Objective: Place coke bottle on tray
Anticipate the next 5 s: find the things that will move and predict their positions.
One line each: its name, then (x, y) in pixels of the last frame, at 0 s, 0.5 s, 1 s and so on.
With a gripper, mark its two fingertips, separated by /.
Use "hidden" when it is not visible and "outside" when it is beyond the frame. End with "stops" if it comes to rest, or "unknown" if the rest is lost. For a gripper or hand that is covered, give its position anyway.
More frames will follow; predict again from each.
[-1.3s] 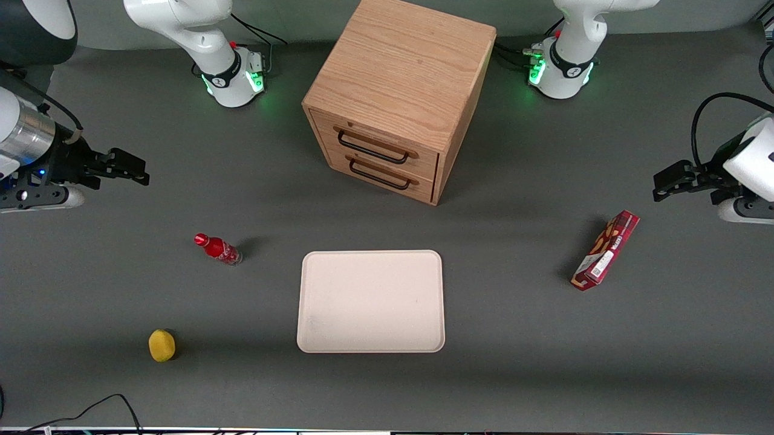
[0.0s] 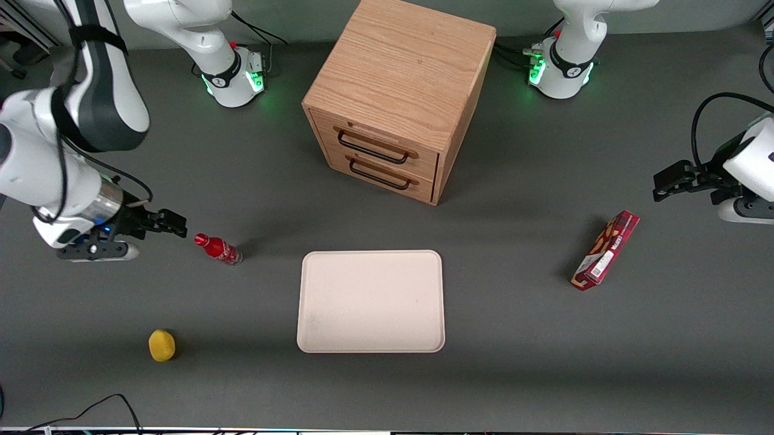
red coke bottle: (219, 249) (219, 249) (219, 249) (219, 249) (194, 240) (158, 223) (237, 268) (305, 312) (312, 323) stops
gripper: (145, 235)/(184, 234) (178, 243)/(213, 241) (190, 241)/(219, 240) (201, 241)/(212, 240) (179, 234)/(192, 233) (116, 202)/(131, 201) (223, 259)/(237, 259) (296, 306)/(309, 305) (300, 313)/(313, 312) (295, 315)/(311, 313) (259, 297)/(300, 293)

